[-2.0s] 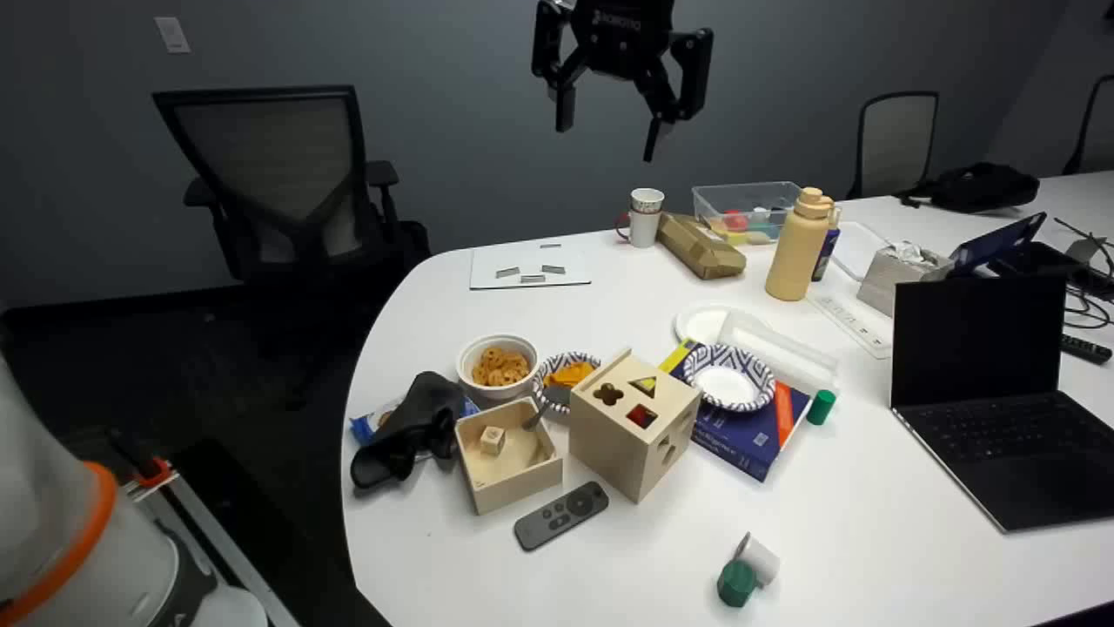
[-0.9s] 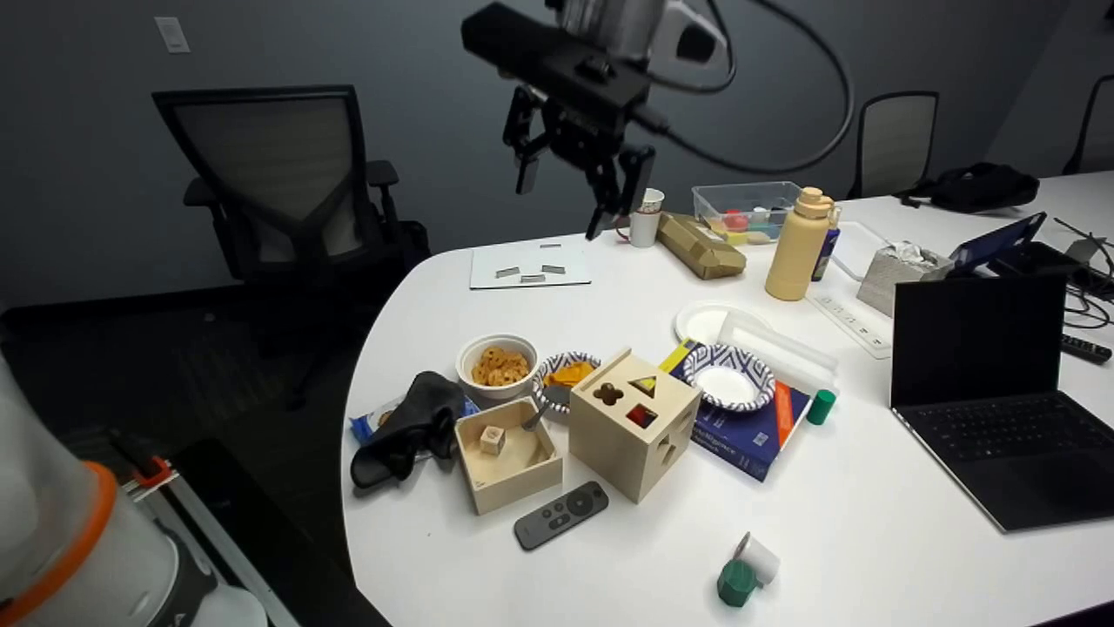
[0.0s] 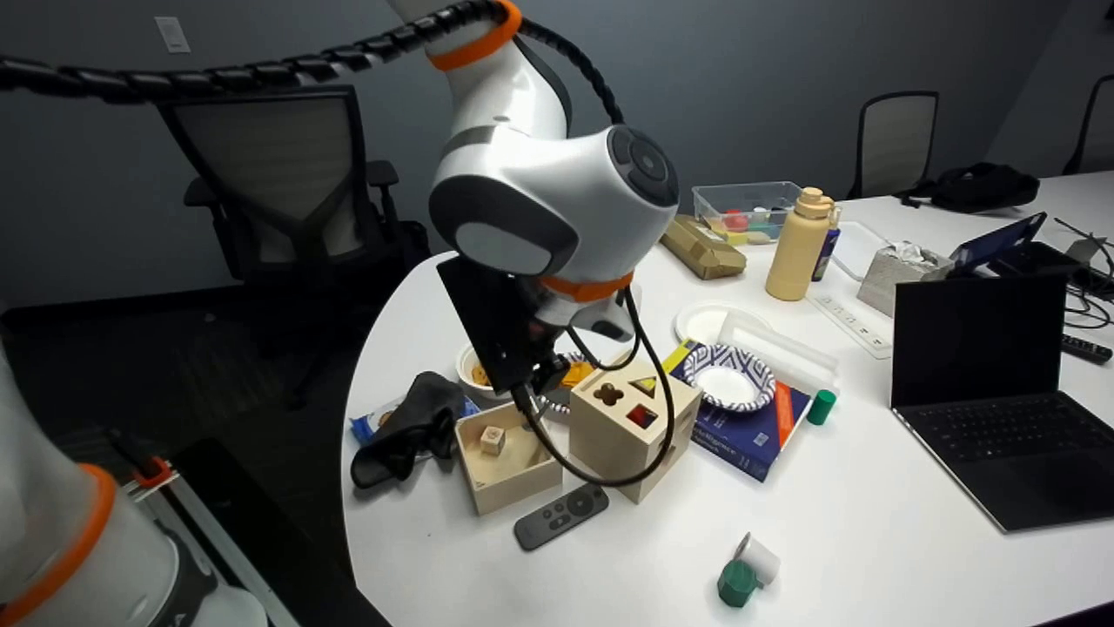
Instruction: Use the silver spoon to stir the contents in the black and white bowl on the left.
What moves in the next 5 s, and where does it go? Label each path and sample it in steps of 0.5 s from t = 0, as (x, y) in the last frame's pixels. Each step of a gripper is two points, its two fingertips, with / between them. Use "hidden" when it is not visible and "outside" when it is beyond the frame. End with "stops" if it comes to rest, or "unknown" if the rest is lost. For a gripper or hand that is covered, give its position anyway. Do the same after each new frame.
silver spoon: (548, 404) hidden hidden hidden hidden hidden hidden hidden hidden hidden (554, 381)
gripper: (520, 383)/(492, 326) (526, 425)/(509, 364) (532, 436)/(518, 376) (526, 445)/(516, 386) (521, 450)/(513, 393) (527, 447)/(521, 392) (523, 433)/(521, 407) (519, 421)/(518, 418) (515, 414)/(515, 411) (510, 407)/(509, 404) (521, 396)/(520, 394)

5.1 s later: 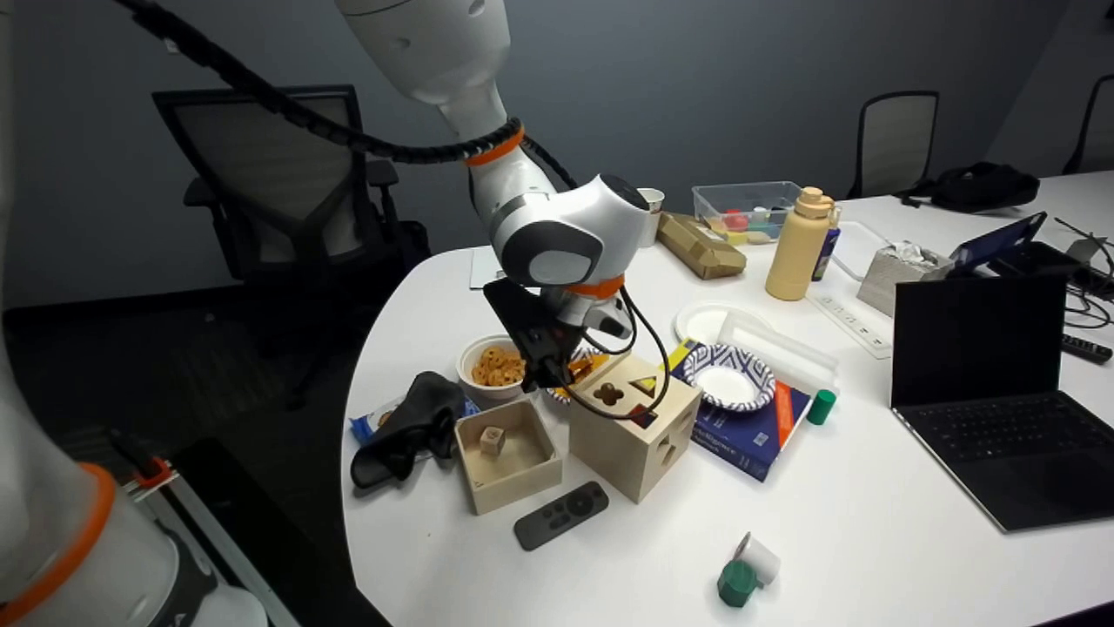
gripper: (529, 391)/(527, 389) (548, 402)/(546, 401) (516, 403)/(514, 401) (522, 389)/(521, 387) (543, 386)/(541, 385) (529, 401)/(527, 400) (507, 398)/(505, 397) (521, 391)/(519, 390) (550, 406)/(548, 405) (534, 411)/(532, 410) (512, 408)/(510, 407)

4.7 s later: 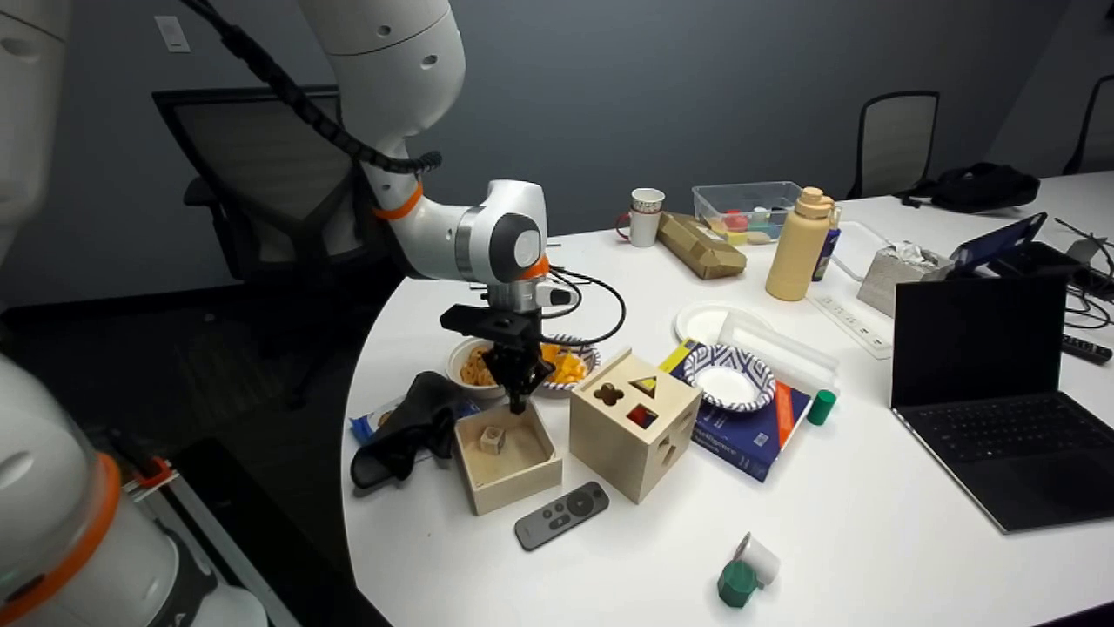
silver spoon: (534, 387) (537, 382) (539, 384) (527, 383) (540, 381) (554, 388) (555, 387) (554, 386) (554, 385) (562, 387) (552, 387)
gripper: (521, 411)/(519, 411) (515, 403)/(513, 402) (526, 407)/(524, 406) (508, 407)/(506, 406) (523, 404)/(520, 404) (547, 411)/(544, 411) (528, 410)/(526, 410) (519, 408)/(517, 408) (538, 407)/(535, 406) (553, 408)/(550, 408) (539, 410)/(537, 409)

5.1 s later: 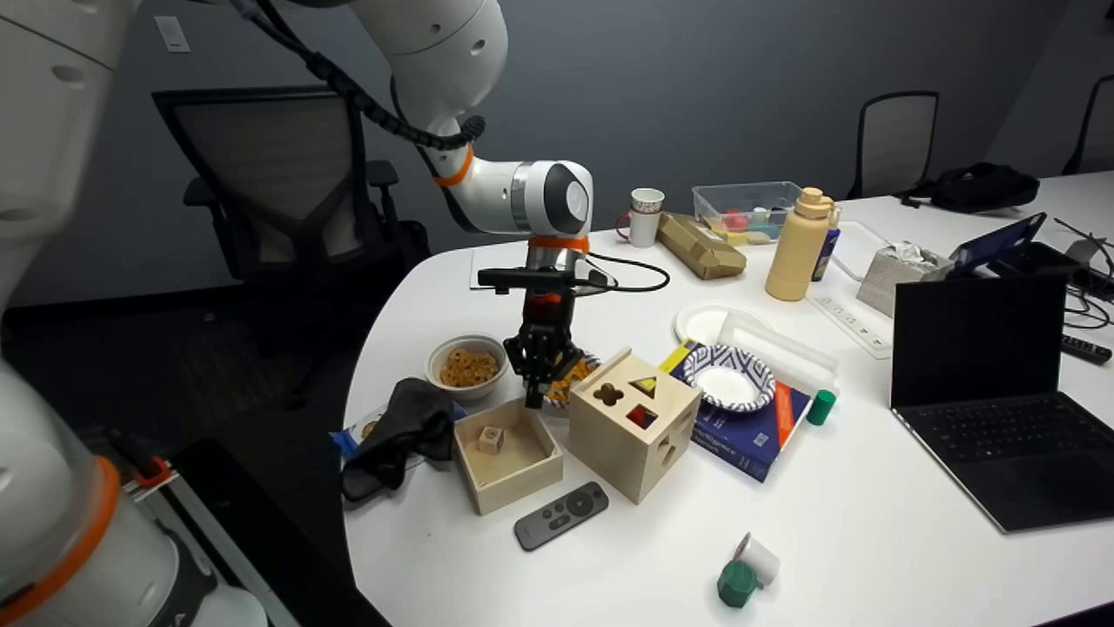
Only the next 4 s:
gripper: (538, 408)/(535, 408) (509, 401)/(507, 400) (515, 398)/(512, 397) (538, 406)/(536, 406) (545, 405)/(543, 404) (538, 395)/(536, 394) (533, 406)/(531, 405) (529, 411)/(528, 409) (536, 417)/(520, 406)

